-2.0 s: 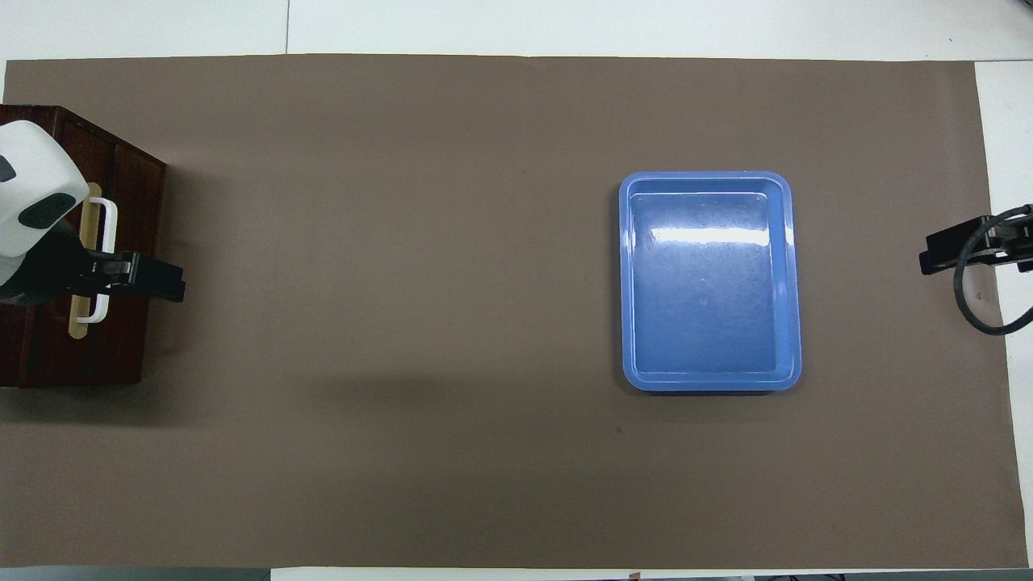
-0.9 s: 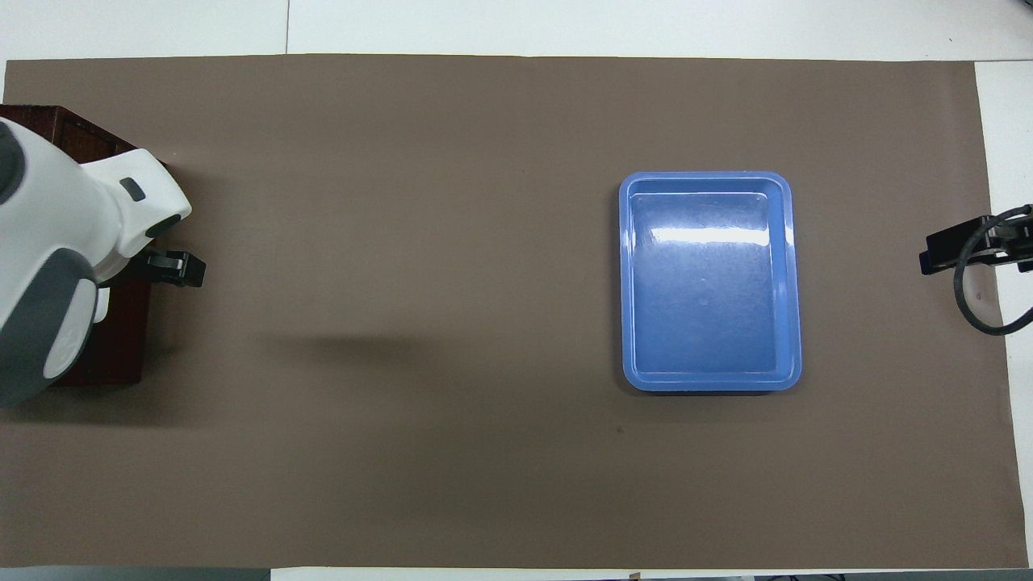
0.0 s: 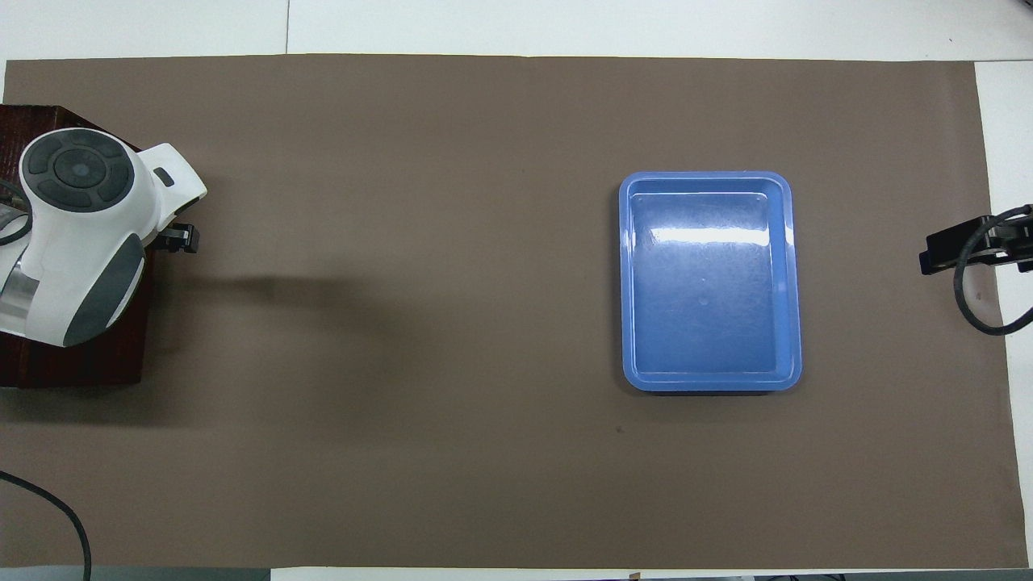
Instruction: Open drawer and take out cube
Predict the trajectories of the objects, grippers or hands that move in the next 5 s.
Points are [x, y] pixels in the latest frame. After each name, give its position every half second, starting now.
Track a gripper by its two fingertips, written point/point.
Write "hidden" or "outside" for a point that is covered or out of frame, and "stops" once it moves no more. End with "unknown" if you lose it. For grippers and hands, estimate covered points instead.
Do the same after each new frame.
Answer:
wooden drawer with white handle: [68, 250] [68, 250] [68, 250] [75, 250] [95, 250] [104, 250] stops
robot's left gripper: [171, 244]/[93, 233] [174, 253]/[99, 242] [177, 254]/[105, 242] [199, 252]/[128, 238] [244, 253]/[176, 236] [254, 254]/[187, 237] [262, 256]/[196, 238] [265, 253]/[195, 237] [232, 238]/[149, 233] [148, 231]/[65, 253] [81, 194]/[27, 254]

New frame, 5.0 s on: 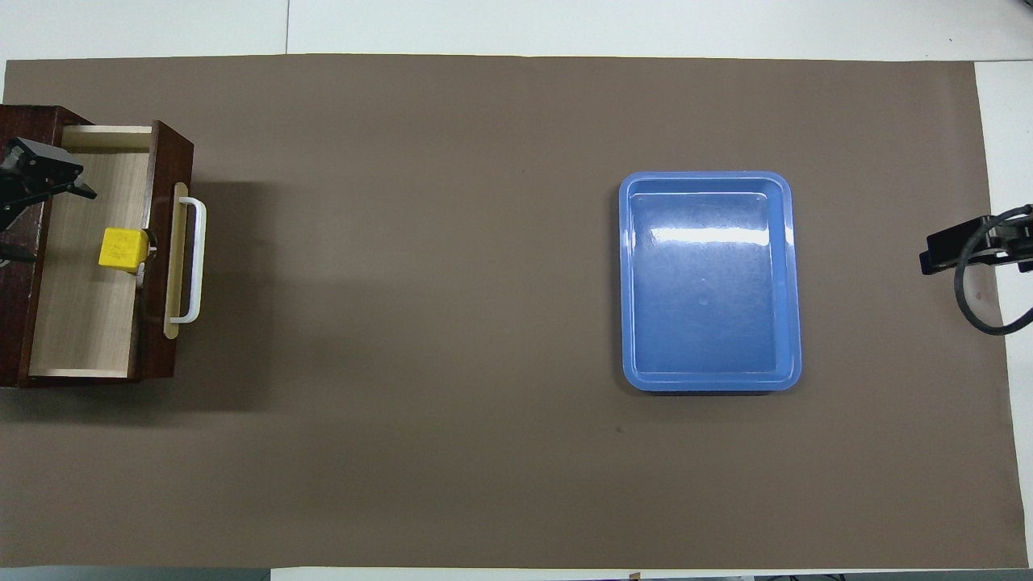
yellow cube: [124, 250] [124, 250] [124, 250] [124, 250] [124, 250] [117, 246] [106, 239] [144, 226] [282, 226] [381, 228] [396, 226]
robot's left gripper: [84, 193]/[30, 252] [66, 202]/[46, 272] [110, 211]/[98, 277] [123, 217]/[112, 282] [126, 222]/[117, 283] [127, 228]/[120, 278] [121, 229]/[116, 267] [100, 205]/[89, 249] [271, 205]/[270, 250] [373, 209]/[377, 250] [382, 209]/[385, 249]
robot's right gripper: [1020, 261]/[929, 263] [1020, 261]/[929, 263] [1020, 261]/[929, 263] [1020, 261]/[929, 263] [1020, 261]/[929, 263] [1019, 262]/[928, 264] [998, 281]/[915, 265] [945, 303]/[875, 258] [817, 299]/[774, 228] [649, 282]/[628, 210] [528, 300]/[517, 234]

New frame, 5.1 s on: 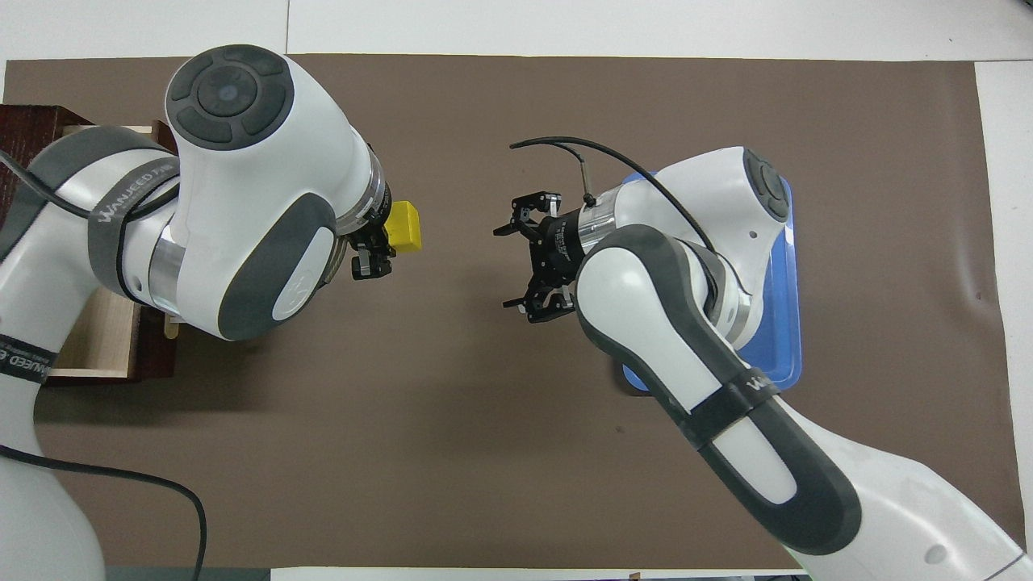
yellow cube: [397, 226] [401, 232] [407, 236] [410, 237] [411, 237] [412, 237] [412, 239] [413, 236] [414, 235] [424, 229] [479, 206]
robot's left gripper: [383, 210]/[386, 250] [388, 216]/[391, 256] [393, 220]/[396, 259] [395, 220]/[398, 260] [395, 221]/[398, 260] [395, 221]/[398, 260] [396, 222]/[398, 262] [396, 219]/[399, 259] [396, 219]/[399, 259] [392, 204]/[397, 274] [391, 203]/[394, 273]
robot's right gripper: [508, 300]/[498, 235] [452, 265]/[451, 200] [427, 275]/[423, 209] [422, 281]/[416, 214] [418, 278]/[412, 211] [421, 279]/[414, 214] [415, 264]/[412, 225] [416, 261]/[413, 222] [416, 261]/[413, 222] [421, 256]/[419, 217] [469, 234]/[468, 195]

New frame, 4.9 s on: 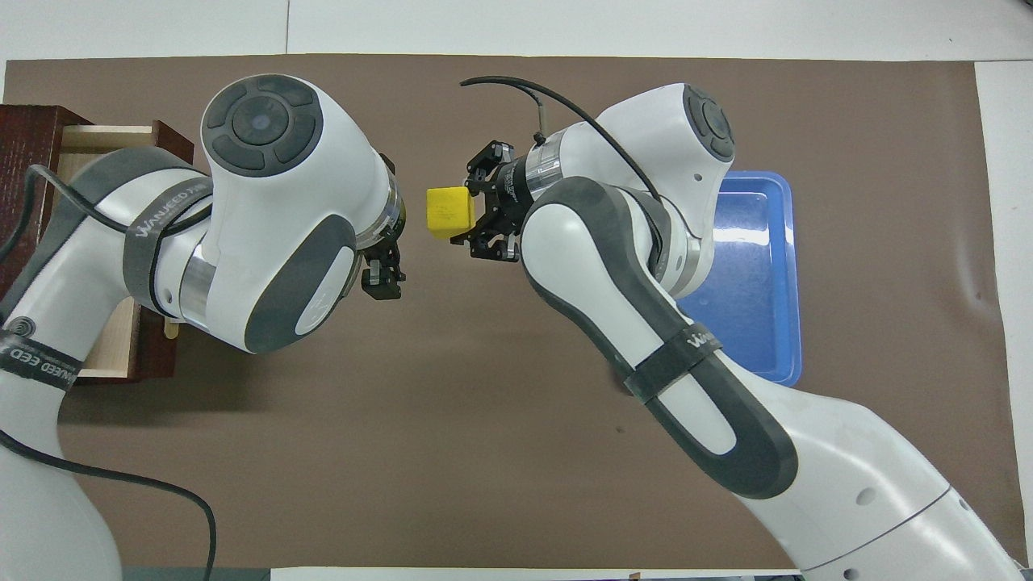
wooden drawer with white handle: [111, 250] [111, 250] [111, 250] [103, 253] [82, 251] [70, 250] stops
yellow cube: [450, 211] [600, 182] [681, 217] [696, 253] [699, 269] stops
robot's left gripper: [392, 204]/[396, 274] [345, 185]/[343, 254] [244, 191]/[229, 257] [177, 198]/[159, 261] [116, 198]/[91, 261] [95, 201]/[65, 263] [96, 196]/[64, 257] [123, 170]/[74, 229] [136, 205]/[64, 243] [171, 238]/[93, 260] [171, 270]/[88, 291]
robot's right gripper: [453, 239]/[452, 200] [597, 204]/[595, 168] [685, 239]/[680, 206] [694, 274]/[689, 243] [697, 288]/[691, 257] [698, 292]/[693, 260] [701, 298]/[693, 255] [705, 298]/[695, 244] [735, 264]/[720, 201] [863, 229]/[810, 174] [1008, 231]/[918, 224]

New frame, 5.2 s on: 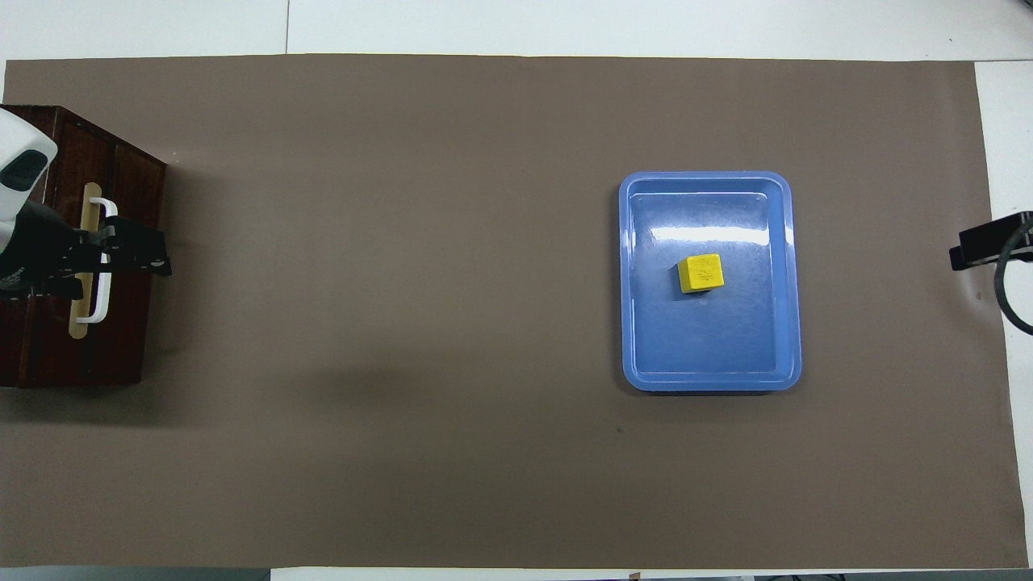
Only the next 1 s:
robot's right gripper: outside/[961, 261] outside/[953, 279] [1027, 258]/[936, 258]

